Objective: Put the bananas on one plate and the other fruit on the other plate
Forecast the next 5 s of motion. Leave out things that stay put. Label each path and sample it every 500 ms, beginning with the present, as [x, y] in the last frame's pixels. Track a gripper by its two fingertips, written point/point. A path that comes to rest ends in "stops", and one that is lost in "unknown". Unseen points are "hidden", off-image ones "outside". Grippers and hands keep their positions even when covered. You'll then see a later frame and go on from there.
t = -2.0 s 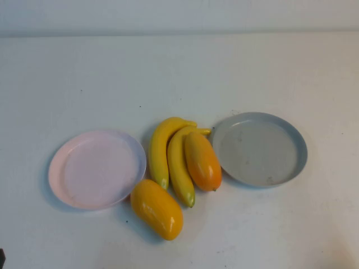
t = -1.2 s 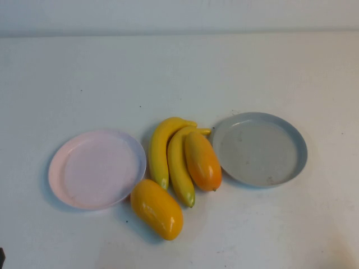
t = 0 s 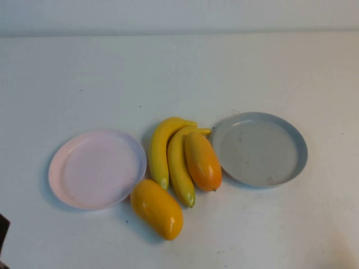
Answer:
orange mango: [203, 161] [203, 161] [203, 161] [203, 161] [203, 161] [203, 161] [203, 161] [201, 164] [201, 166] [191, 142] [182, 135]
robot's left gripper: outside [52, 196]/[52, 196] [124, 162]/[124, 162] [187, 165]/[187, 165] [177, 170]/[180, 171] [171, 163]/[205, 169] [187, 154]/[219, 156] [189, 156]/[220, 159] [191, 157]/[215, 161] [186, 128]/[211, 136] [170, 121]/[194, 132]

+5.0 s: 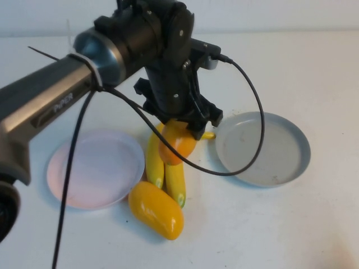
orange mango: [182, 135] [102, 117] [83, 124] [79, 137] [74, 150] [72, 150] stops
robot's left gripper: [170, 121]/[194, 132] [82, 102]/[109, 109] [81, 125]/[105, 133] [72, 133]/[97, 140] [69, 129]/[96, 135] [70, 99]/[93, 113] [106, 164]/[108, 192] [154, 185]/[151, 213] [157, 187]/[151, 217] [166, 189]/[157, 218] [167, 195]/[157, 222]

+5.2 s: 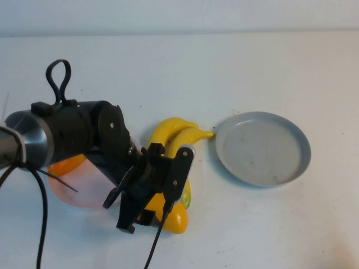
yellow mango: [159, 206] [159, 206] [133, 193] [107, 180] [92, 179] [91, 182] stops
robot's left gripper: [167, 195]/[158, 222] [166, 195]/[156, 221] [163, 186]/[167, 213] [108, 170]/[128, 187] [85, 160]/[107, 174] [77, 161]/[111, 175] [124, 145]/[130, 147] [110, 132]/[110, 132] [84, 175]/[84, 175] [86, 154]/[86, 154] [43, 147]/[43, 147]

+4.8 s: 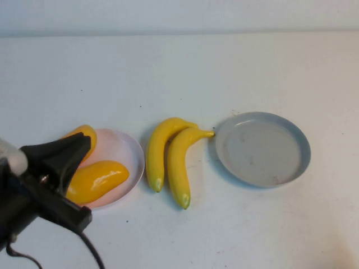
robot's left gripper: [84, 141]/[84, 141] outside outside outside stops
robot's right gripper: outside outside outside outside outside outside outside outside outside [279, 169]/[279, 169] [226, 166]/[227, 166]

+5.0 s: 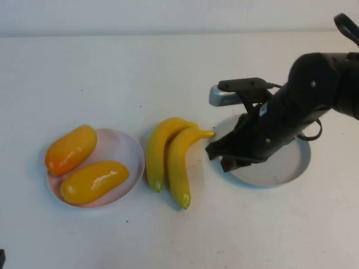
yellow banana: [181, 162] [181, 162] [184, 164] [185, 153] [229, 127] [280, 142] [276, 152] stops
yellow banana: [160, 148] [160, 148] [159, 148] [159, 147] [159, 147] [159, 147] [159, 147] [159, 147] [159, 147] [162, 147] [170, 146]
robot's right gripper: [226, 166]/[227, 166] [172, 159]/[189, 155] [170, 166]/[191, 161] [171, 163]/[185, 160] [227, 98]/[244, 96] [264, 148]/[280, 147] [257, 147]/[279, 146] [199, 127]/[220, 127] [148, 150]/[173, 147] [148, 158]/[170, 154] [163, 158]/[179, 154]

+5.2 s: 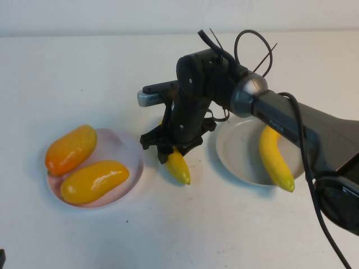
yellow banana: [173, 146] [171, 118] [251, 103] [248, 144] [244, 149] stops
robot's right gripper: [164, 158]/[179, 154] [162, 129]/[177, 125] [249, 121]/[266, 120] [238, 152]/[255, 153] [232, 153]/[250, 154] [235, 106]/[249, 108] [289, 158]/[289, 158] [290, 181]/[290, 181] outside outside outside

